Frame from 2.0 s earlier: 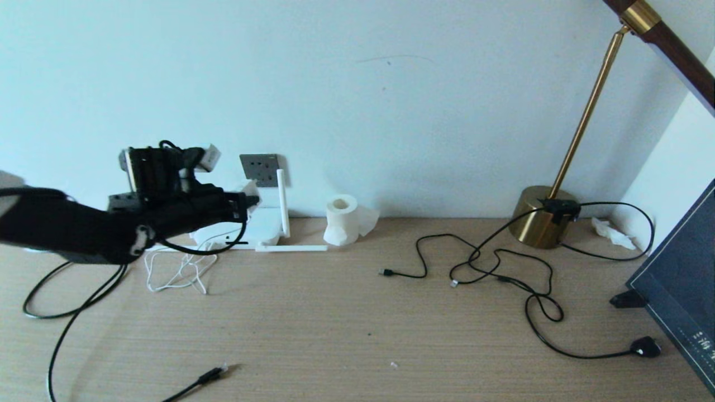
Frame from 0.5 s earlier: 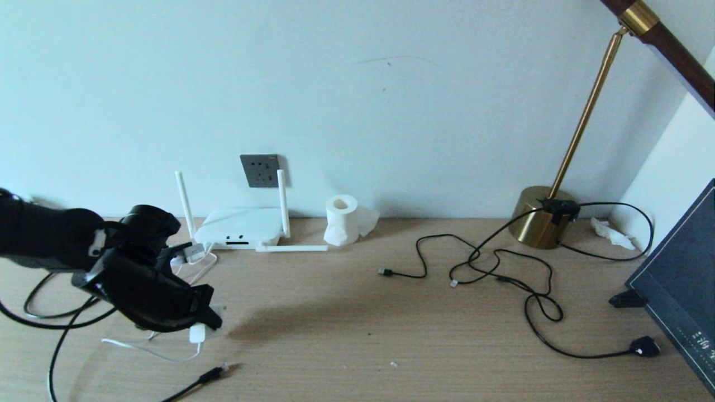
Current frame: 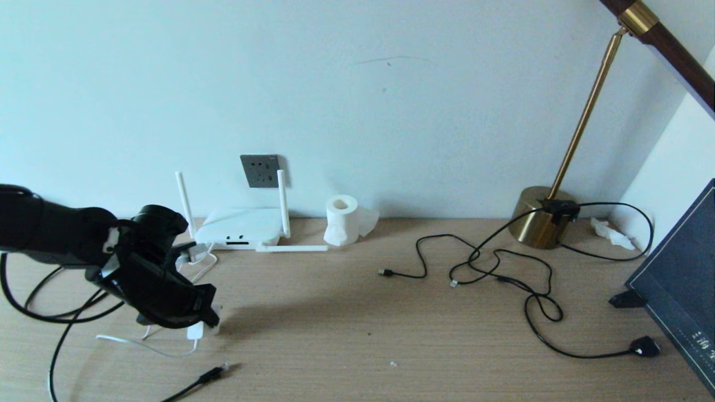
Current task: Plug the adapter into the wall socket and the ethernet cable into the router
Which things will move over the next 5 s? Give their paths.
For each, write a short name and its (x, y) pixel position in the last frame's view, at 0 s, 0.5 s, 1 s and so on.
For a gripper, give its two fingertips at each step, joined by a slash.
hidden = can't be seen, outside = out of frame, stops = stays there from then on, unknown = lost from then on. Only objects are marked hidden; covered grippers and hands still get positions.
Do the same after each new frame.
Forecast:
white power adapter: (199, 322) (194, 325) (191, 326) (188, 328) (186, 330) (186, 333) (187, 336) (187, 340) stops
robot's left gripper: (198, 322)/(213, 321) (191, 322)/(220, 321) (187, 321)/(230, 319) (186, 318)/(235, 319) (181, 325)/(233, 326) (182, 327)/(235, 328) (184, 329)/(238, 330) (187, 329)/(241, 331) (183, 316)/(237, 318) (181, 301)/(231, 313) (163, 291)/(196, 328)

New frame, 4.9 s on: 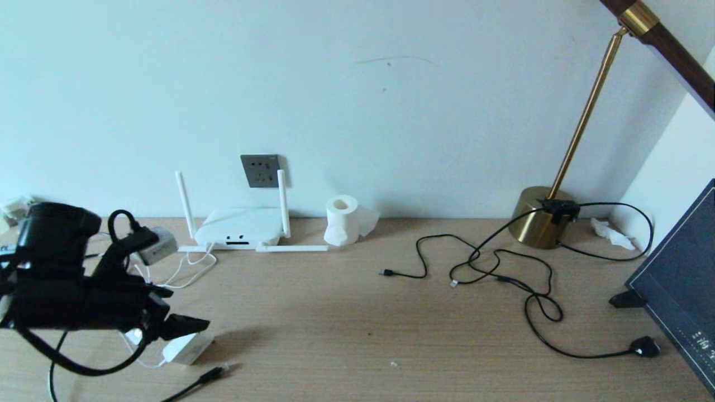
white power adapter: (188, 344) (188, 344) (188, 344) (188, 344) (188, 344) (188, 344) (188, 344) (188, 343) (192, 341) (197, 324) (206, 278)
robot's left gripper: (166, 293)/(204, 323) (171, 307)/(196, 354) (173, 317)/(196, 365) (178, 316)/(201, 361) (174, 316)/(198, 359) (176, 317)/(198, 361) (177, 318)/(199, 363) (181, 328)/(195, 358) (185, 343)/(191, 354) (201, 326)/(208, 335) (209, 279)/(215, 278)

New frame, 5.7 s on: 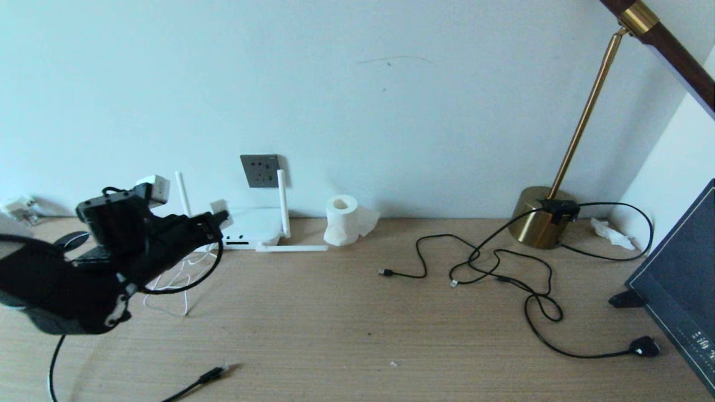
white power adapter: (217, 217) (233, 199) (237, 188) (241, 182) (243, 179) (244, 178) (248, 178) stops
robot's left gripper: (214, 216)/(225, 214) (232, 197)/(244, 198) (240, 185)/(251, 185) (243, 180)/(254, 180) (244, 179)/(255, 179) (245, 177)/(256, 177) (249, 178)/(260, 179) stops

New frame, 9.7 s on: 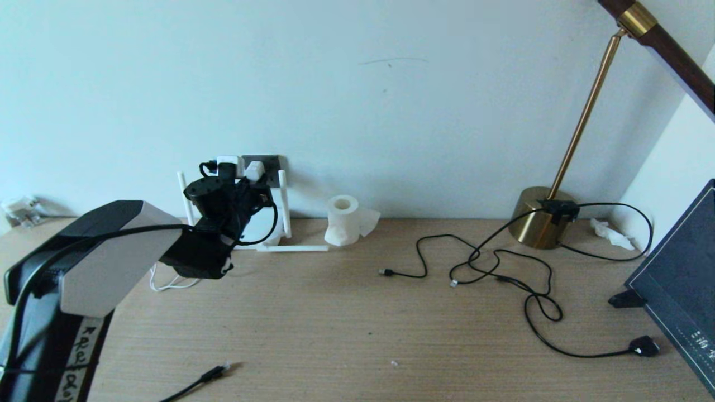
robot's left gripper: (253, 173)/(264, 174) (253, 174)/(264, 175) (252, 176)/(263, 176) (253, 177)/(264, 177) (253, 177)/(264, 177) (246, 178)/(274, 178) (238, 179)/(275, 180) (219, 173)/(265, 178) (169, 180)/(225, 215) (139, 364)/outside (138, 369)/outside

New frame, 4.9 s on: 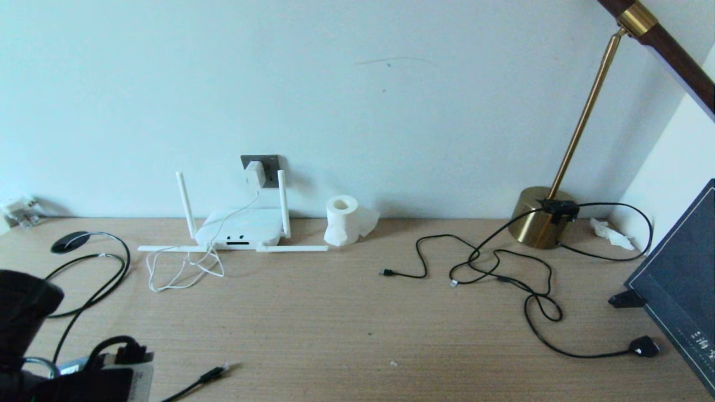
black ethernet cable: (85, 306) (85, 306) (85, 306) (85, 306) (85, 306) (85, 306) (86, 304) (92, 301) (119, 292) (132, 296) (131, 303)
robot's left gripper: (132, 375)/outside (161, 348)/outside (176, 342)/outside (181, 340)/outside (185, 340)/outside (188, 343)/outside (187, 367)/(186, 380) (186, 375)/(186, 378) (220, 331)/(220, 334) (264, 320)/(265, 324) (251, 319)/(252, 323)

